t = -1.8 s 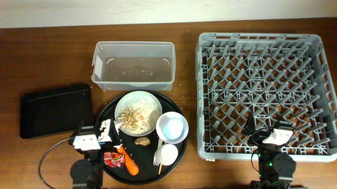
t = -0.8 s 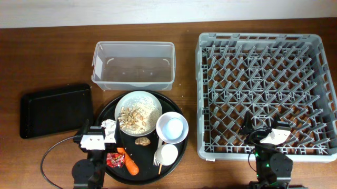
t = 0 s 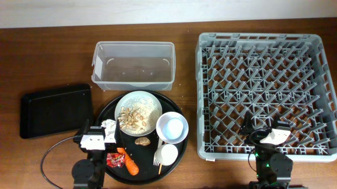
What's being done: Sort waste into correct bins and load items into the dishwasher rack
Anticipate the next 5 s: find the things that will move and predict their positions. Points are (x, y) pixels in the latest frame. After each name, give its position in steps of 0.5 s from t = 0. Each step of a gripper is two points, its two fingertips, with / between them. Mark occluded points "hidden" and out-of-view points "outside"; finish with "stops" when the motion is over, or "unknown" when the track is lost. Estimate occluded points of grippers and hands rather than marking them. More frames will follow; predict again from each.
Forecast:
light blue cup: (173, 128) (173, 128) (173, 128) (173, 128) (173, 128) (173, 128) (173, 128) (173, 128) hidden (168, 103) (218, 105)
robot's left gripper: (87, 121)/(116, 122) (87, 121)/(116, 122) (87, 121)/(116, 122) (88, 123)/(116, 121) (85, 118)/(114, 115) (87, 121)/(115, 116) (82, 125)/(109, 116) stops
robot's right gripper: (248, 112)/(274, 116) (248, 112)/(274, 116) (248, 112)/(274, 116) (246, 113)/(272, 116) (245, 101)/(273, 104) (206, 112)/(231, 104) (170, 132)/(191, 120) (163, 132)/(184, 121) (165, 131)/(181, 123) (167, 124)/(179, 118) (230, 76)/(246, 78)

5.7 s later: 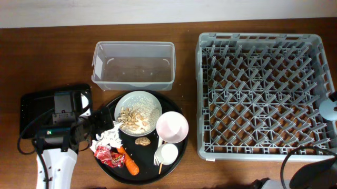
light blue cup: (329, 110) (320, 110) stops
white cup: (166, 154) (166, 154) (166, 154) (166, 154) hidden hidden hidden (170, 147) (205, 101) (292, 109) (307, 111)
pink bowl: (172, 128) (172, 128) (172, 128) (172, 128) (172, 128) (172, 128) (172, 128) (172, 126) (169, 113) stops
robot's right gripper: (335, 99)/outside (322, 99)/(335, 112) (305, 92)/(321, 107) (199, 111)/(220, 104) (162, 157)/(179, 141) (161, 159)/(178, 144) (161, 160)/(175, 148) (161, 157)/(173, 147) (205, 96)/(220, 93) (307, 98)/(321, 107) (308, 101)/(320, 110)

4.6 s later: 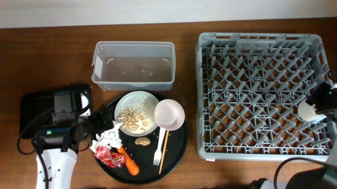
white cup: (309, 110) (306, 112) (303, 113) (300, 115) (305, 114) (305, 117) (303, 123) (302, 127) stops
pink bowl: (170, 114) (170, 114) (170, 114) (170, 114) (170, 114) (170, 114) (170, 114) (170, 114) (170, 114) (170, 111) (172, 107)
robot's right gripper: (310, 101)/(324, 111) (305, 102)/(318, 111) (298, 101)/(318, 115) (293, 109)/(312, 123) (302, 106)/(315, 115) (305, 115)/(318, 124) (299, 119)/(317, 131) (262, 88)/(286, 96) (172, 110)/(190, 95) (172, 111)/(182, 103) (180, 108)/(180, 108)

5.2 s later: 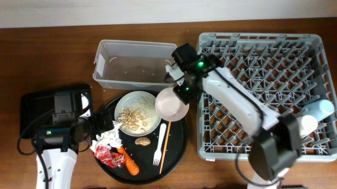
pink bowl: (172, 104) (311, 43) hidden hidden hidden (291, 67) stops
twisted white tissue: (110, 127) (110, 127) (110, 127) (110, 127) (110, 127) (110, 127) (110, 127) (110, 127) hidden hidden (112, 57)
robot's left gripper: (82, 126)/(109, 117) (82, 126)/(109, 117) (82, 126)/(109, 118) (82, 126)/(109, 117) (81, 125)/(109, 117) (81, 125)/(109, 116) (83, 126)/(110, 117) (101, 133)/(111, 129) (107, 135)/(121, 132) (113, 131)/(113, 131) (111, 73)/(111, 73)
robot's right gripper: (184, 94)/(185, 94) (310, 45)/(311, 45) outside (323, 66)/(323, 66) (291, 71)/(304, 73) (272, 62)/(299, 70) (215, 95)/(239, 93) (208, 99)/(233, 97) stops

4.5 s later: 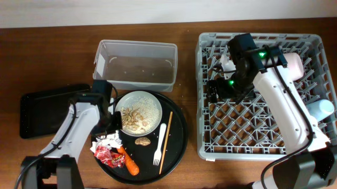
twisted white tissue: hidden (112, 57) (124, 62) (116, 69) (115, 69) (115, 70) (114, 70) (114, 70) hidden hidden (113, 70)
large crumpled white tissue: (110, 139) (110, 139) (110, 139) (110, 139) (110, 139) (110, 140) hidden (119, 58) hidden hidden (132, 76)
robot's left gripper: (113, 131)/(113, 131) (111, 73)/(111, 73) (107, 67)/(120, 64) (104, 83)/(114, 81) (90, 87)/(117, 81) (101, 145)/(124, 140) (110, 139)/(114, 138) (108, 85)/(108, 85) (114, 91)/(133, 87) (110, 156)/(130, 151) (118, 156)/(120, 155)

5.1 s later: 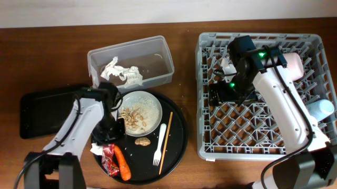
small crumpled white tissue: (101, 147) (101, 147) (101, 147) (101, 148) (101, 148) (101, 148) (101, 149) (101, 149) (104, 123) (105, 108) (119, 72)
red wrapper: (110, 160) (109, 161) (109, 160) (114, 63) (123, 65) (123, 66) (123, 66) (123, 66) (123, 66) (123, 65) (128, 62)
robot's left gripper: (110, 146)/(123, 143) (101, 162)/(124, 154) (115, 162)/(115, 162) (119, 76)/(119, 76) (113, 79)/(133, 75) (93, 139)/(118, 129) (104, 148)/(108, 145) (92, 148)/(112, 138) (104, 147)/(104, 147) (111, 68)/(111, 68) (113, 84)/(133, 76)

